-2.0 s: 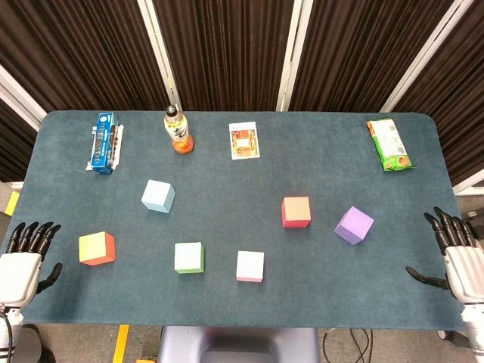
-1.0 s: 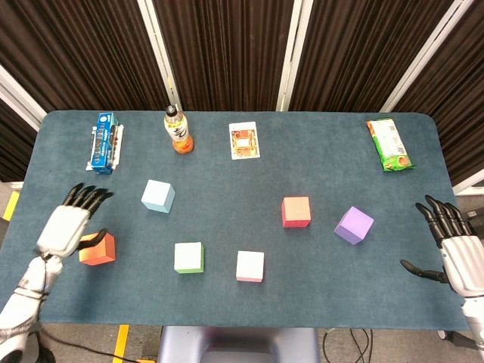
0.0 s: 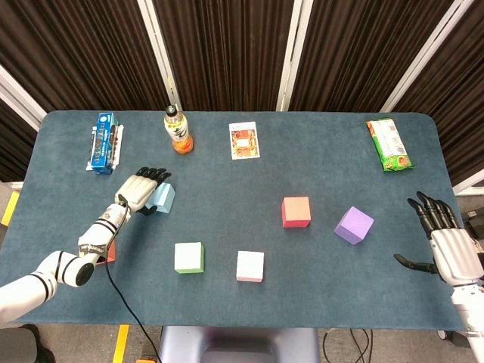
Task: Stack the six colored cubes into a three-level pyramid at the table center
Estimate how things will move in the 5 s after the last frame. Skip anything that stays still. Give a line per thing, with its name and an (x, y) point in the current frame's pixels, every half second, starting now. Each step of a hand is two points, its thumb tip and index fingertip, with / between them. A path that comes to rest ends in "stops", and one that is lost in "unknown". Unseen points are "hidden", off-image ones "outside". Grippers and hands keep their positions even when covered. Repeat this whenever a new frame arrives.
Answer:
light blue cube: (158, 196) (172, 197) (193, 201) (201, 203) stops
red cube: (296, 212) (296, 212) (296, 212) (296, 212) (296, 212) (296, 212) (296, 212) (286, 211) (257, 207) (234, 204) (224, 202)
left robot hand: (156, 208)/(171, 174) (171, 209)/(180, 181) (193, 213)/(200, 184) (196, 215)/(204, 184) (182, 212)/(194, 177) (153, 221)/(163, 184) (151, 226)/(162, 189) (145, 227)/(156, 189) (139, 229)/(148, 191) (136, 229)/(145, 191) (135, 229)/(143, 191)
right robot hand: (395, 256)/(408, 200) (394, 256)/(407, 201) (397, 258)/(411, 202) (390, 256)/(401, 200) (367, 250)/(369, 194) (318, 235)/(310, 190) (306, 226)/(299, 191) (291, 223)/(289, 192) (261, 219)/(261, 187) (237, 216)/(238, 184) (227, 214)/(229, 183)

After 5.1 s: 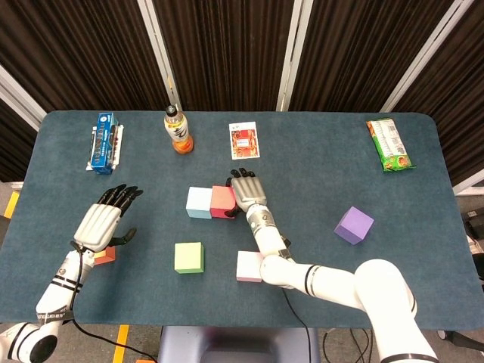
left robot hand: (135, 229)/(142, 191) (137, 230)/(144, 192) (137, 230)/(144, 192) (135, 231)/(144, 193) (136, 231)/(144, 193) (138, 232)/(145, 194) (137, 235)/(145, 196) (135, 235)/(144, 197) (128, 236)/(137, 196) (118, 243)/(125, 203) (119, 247)/(126, 206)
right robot hand: (226, 213)/(228, 182) (226, 215)/(227, 184) (225, 215)/(225, 184) (224, 215)/(225, 185) (226, 215)/(225, 182) (235, 214)/(232, 176) (242, 227)/(238, 189) (232, 239)/(228, 200) (244, 231)/(239, 191) (274, 238)/(265, 192) (277, 280)/(263, 231)

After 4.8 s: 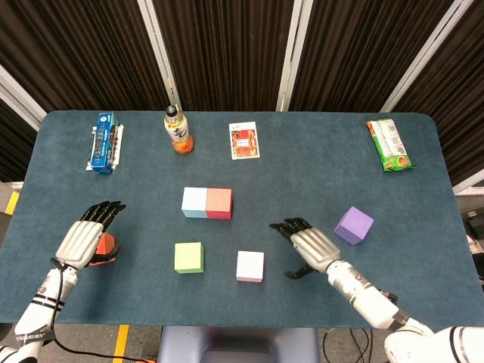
pink cube: (250, 266) (250, 266) (250, 266) (260, 235) (258, 207) (247, 204) (247, 203) (248, 201) (247, 203) (244, 204) (242, 203)
right robot hand: (285, 274)/(270, 225) (262, 292)/(249, 242) (255, 283)/(251, 245) (262, 250)/(260, 215) (261, 220)/(259, 187) (252, 215)/(248, 185) (253, 216)/(245, 178) (253, 214)/(250, 182) (251, 215)/(250, 185) (248, 216)/(247, 186) (246, 216)/(244, 185)

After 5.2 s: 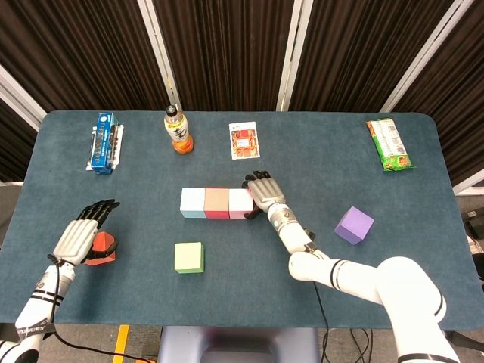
light blue cube: (193, 203) (193, 203) (193, 203) (193, 203) (196, 202) (201, 201) stops
red cube: (217, 203) (217, 203) (217, 203) (217, 203) (219, 203) (225, 202) stops
pink cube: (241, 203) (241, 203) (241, 203) (241, 203) (244, 203) (249, 203) stops
orange cube: (97, 248) (97, 248) (97, 248) (97, 248) (97, 248) (97, 248) (97, 248) (97, 248) (97, 248) (98, 247) (114, 231)
left robot hand: (116, 241)/(119, 203) (120, 237)/(125, 198) (135, 221)/(144, 182) (156, 206)/(168, 171) (174, 203)/(188, 168) (183, 201)/(198, 167) (158, 203)/(169, 168) (121, 230)/(127, 192) (95, 265)/(98, 225) (95, 265)/(98, 225) (110, 243)/(113, 213)
right robot hand: (245, 216)/(244, 185) (250, 217)/(244, 180) (279, 214)/(274, 167) (314, 216)/(315, 166) (319, 221)/(320, 172) (326, 220)/(327, 172) (335, 221)/(338, 171) (342, 225)/(345, 173) (345, 228)/(347, 177) (346, 230)/(349, 179) (349, 231)/(354, 179)

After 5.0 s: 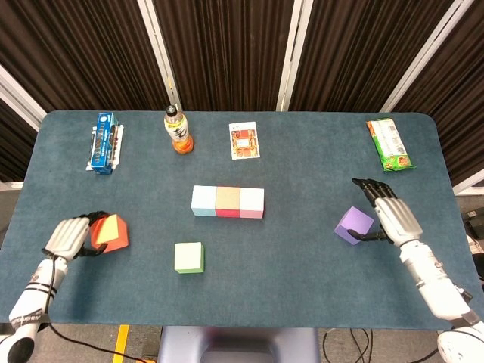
orange cube: (110, 233) (170, 201) (213, 193) stops
left robot hand: (106, 245)/(109, 215) (165, 214)/(176, 182) (208, 205)/(219, 175) (208, 203)/(220, 174) (210, 203)/(220, 174) (212, 203)/(222, 175) (211, 203)/(221, 174) (211, 204)/(222, 175) (209, 205)/(221, 170) (189, 207)/(198, 166) (161, 211)/(166, 167)
right robot hand: (349, 231)/(353, 179) (356, 231)/(362, 179) (359, 231)/(366, 179) (359, 231)/(367, 179) (361, 230)/(369, 179) (362, 230)/(372, 179) (364, 230)/(373, 179) (366, 230)/(375, 179) (366, 230)/(374, 180) (364, 235)/(364, 186) (363, 239)/(353, 191)

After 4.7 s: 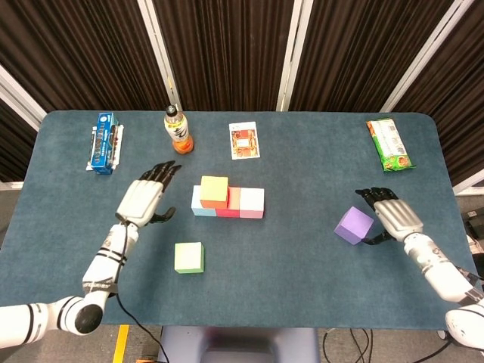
purple cube: (354, 225) (354, 225) (354, 225) (354, 226) (345, 226) (331, 214) (321, 206) (318, 206) (318, 206) (317, 206) (311, 202)
left robot hand: (174, 209)/(181, 166) (150, 213)/(153, 169) (145, 213)/(146, 169) (139, 214)/(139, 169) (135, 216)/(133, 172) (132, 219)/(130, 176) (128, 222)/(127, 180) (124, 224)/(122, 182) (122, 226)/(118, 183) stops
right robot hand: (362, 240)/(356, 191) (364, 237)/(351, 191) (366, 237)/(348, 193) (367, 238)/(343, 197) (354, 241)/(335, 205) (333, 229)/(331, 196) (317, 222)/(322, 183) (316, 222)/(310, 179) (325, 222)/(308, 182) (324, 220)/(309, 187) (316, 215)/(307, 183)

